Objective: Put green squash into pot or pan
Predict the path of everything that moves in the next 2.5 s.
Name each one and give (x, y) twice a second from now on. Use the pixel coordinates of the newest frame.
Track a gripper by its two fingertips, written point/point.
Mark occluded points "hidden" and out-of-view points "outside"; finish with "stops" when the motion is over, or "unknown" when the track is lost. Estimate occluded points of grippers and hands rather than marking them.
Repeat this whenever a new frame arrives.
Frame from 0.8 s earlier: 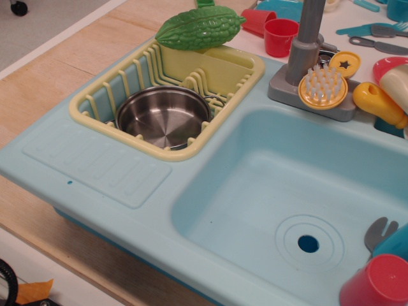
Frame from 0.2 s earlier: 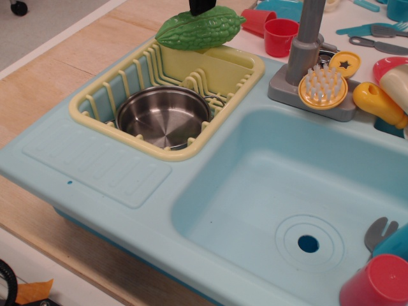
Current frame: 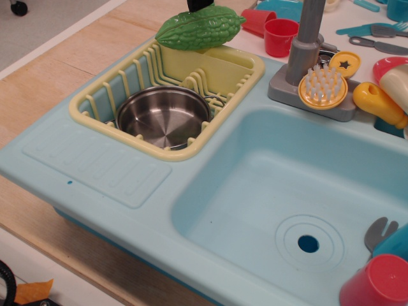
green bumpy squash: (200, 28) (200, 28) (199, 28) (194, 27) (181, 24) (163, 34)
black robot gripper: (200, 9)/(175, 0) (204, 15)/(178, 3) (206, 26)/(179, 12) (203, 35)/(176, 21) (191, 32)/(162, 18) (180, 41)/(141, 27)

